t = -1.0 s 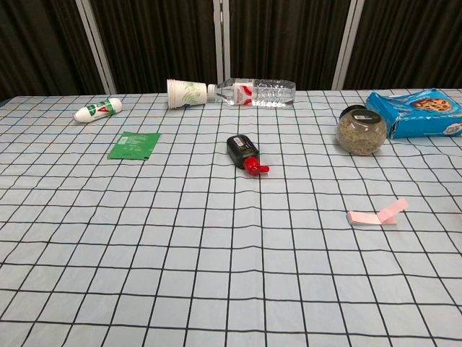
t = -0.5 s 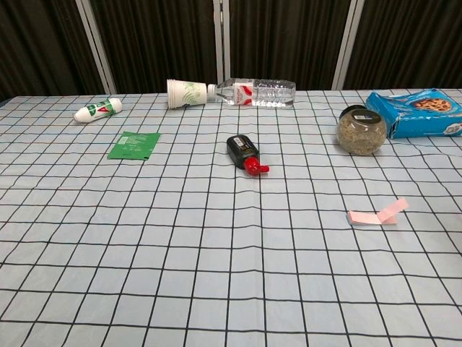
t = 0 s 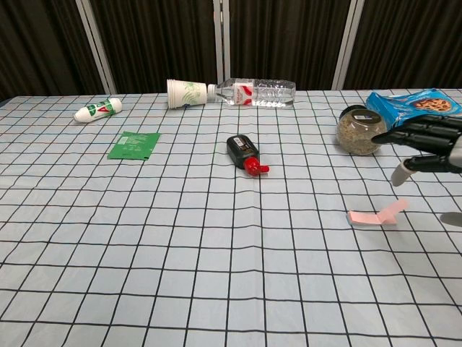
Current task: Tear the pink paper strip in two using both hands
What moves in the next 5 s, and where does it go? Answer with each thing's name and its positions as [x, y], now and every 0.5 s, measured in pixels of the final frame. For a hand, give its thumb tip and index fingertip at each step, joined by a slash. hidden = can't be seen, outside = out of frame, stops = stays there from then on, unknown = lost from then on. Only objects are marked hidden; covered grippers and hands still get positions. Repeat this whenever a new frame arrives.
pink paper strip pad with blue backing: [372, 218] [372, 218] [372, 218] [372, 218] [372, 218] [357, 209] [309, 184] [257, 159] [226, 153] [209, 154] [203, 154]
thin pink paper strip: [381, 215] [381, 215] [381, 215] [381, 214] [378, 213] [360, 203] [313, 172] [264, 143] [233, 137] [217, 137] [210, 137]
left robot hand: outside outside outside outside outside outside outside [65, 171]/[93, 103] [132, 174]/[151, 132] [168, 172]/[179, 146] [185, 170]/[191, 156]
right robot hand: [440, 218]/[394, 184] [400, 221]/[363, 204] [398, 217]/[370, 204] [396, 211]/[380, 204] [392, 207]/[386, 205] [369, 191]/[367, 190] [320, 155]/[317, 153] [272, 129]/[269, 126] [243, 126]/[241, 122] [226, 127]/[225, 123] [219, 128]/[218, 124]

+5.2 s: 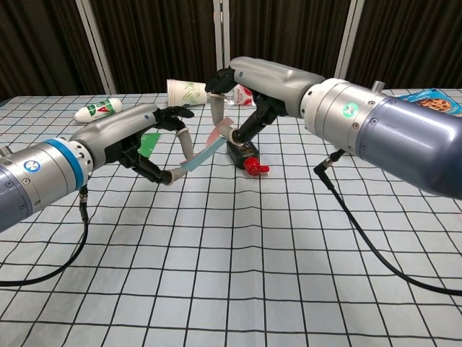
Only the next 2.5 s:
pink paper strip pad with blue backing: [204, 155] [204, 158] [191, 153] [164, 166] [167, 186] [172, 194]
thin pink paper strip: [211, 137] [215, 134] [219, 124] [266, 103] [299, 133] [275, 180]
left robot hand: [186, 170]/[191, 159] [187, 166]/[188, 161] [174, 166]/[175, 160] [143, 170]/[146, 159] [116, 180]/[127, 133] [56, 155]/[64, 73]
right robot hand: [219, 129]/[217, 125] [216, 129]/[214, 126] [225, 119]/[223, 115] [272, 100]/[267, 93] [341, 124]/[319, 90] [431, 112]/[387, 25]

